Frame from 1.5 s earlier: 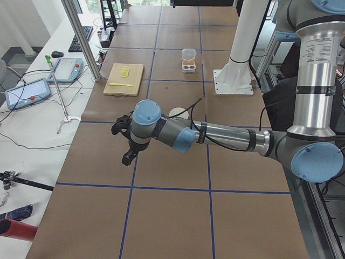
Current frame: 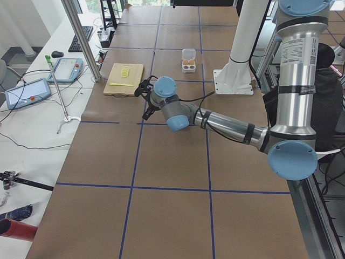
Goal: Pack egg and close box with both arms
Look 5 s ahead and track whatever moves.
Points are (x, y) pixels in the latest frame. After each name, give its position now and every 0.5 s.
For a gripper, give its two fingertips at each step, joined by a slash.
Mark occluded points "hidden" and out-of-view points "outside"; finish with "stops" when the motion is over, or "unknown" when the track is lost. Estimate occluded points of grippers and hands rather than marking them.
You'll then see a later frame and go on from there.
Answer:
brown egg: hidden hidden (177, 119) (177, 119) (177, 119) (176, 119) (176, 117) (175, 115) (174, 115) (173, 111) (171, 99)
left gripper: (144, 119)/(146, 118) (162, 118)/(164, 117) (178, 117)/(180, 116) (179, 119)/(181, 118) (179, 121)/(181, 120) (179, 122)/(182, 121) (178, 121)/(180, 120) (176, 120)/(179, 119) (175, 120)/(178, 119) (174, 116)/(176, 114) (171, 104)/(172, 101)

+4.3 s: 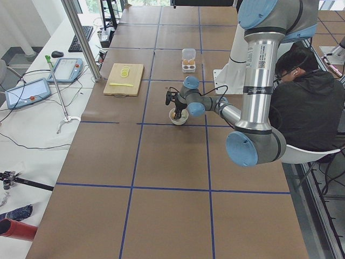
brown egg: (174, 115) (172, 103) (169, 90) (170, 79) (176, 72) (183, 65) (186, 62) (186, 63) (185, 64) (186, 67) hidden
left gripper: (175, 119)/(177, 118) (172, 107)/(173, 105) (169, 95)/(169, 92) (169, 84)/(168, 81) (175, 75)/(175, 72) (182, 66)/(182, 64) (185, 63)/(186, 61) (185, 64)/(186, 62) (185, 65)/(186, 62) (181, 64)/(182, 62) (173, 63)/(173, 60)

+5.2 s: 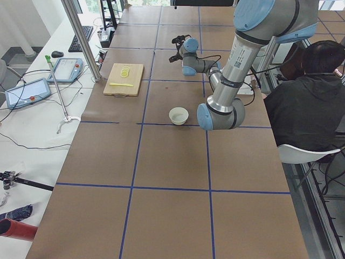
left gripper: (170, 62)/(170, 59) (155, 67)/(154, 64) (137, 110)/(135, 108) (120, 157)/(116, 154) (128, 172)/(127, 169) (137, 187)/(138, 185) (142, 197)/(145, 195) (140, 194)/(143, 192) (138, 193)/(140, 190) stops
right gripper: (175, 9)/(176, 9) (175, 9)/(176, 9) (175, 9)/(176, 9) (175, 9)/(176, 9) (173, 10)/(175, 10) (171, 12)/(173, 12) (171, 17)/(173, 17) (175, 31)/(176, 31) (179, 45)/(180, 45) (182, 56)/(183, 55) (180, 56)/(182, 55)

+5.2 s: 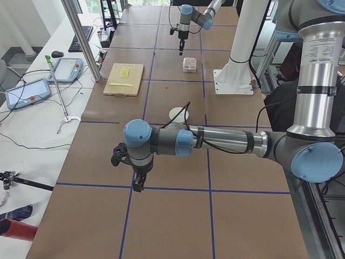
right gripper: (180, 56)/(182, 55) (178, 39)/(179, 39) (175, 23)/(177, 23) (174, 12)/(175, 12) outside outside outside outside outside outside outside

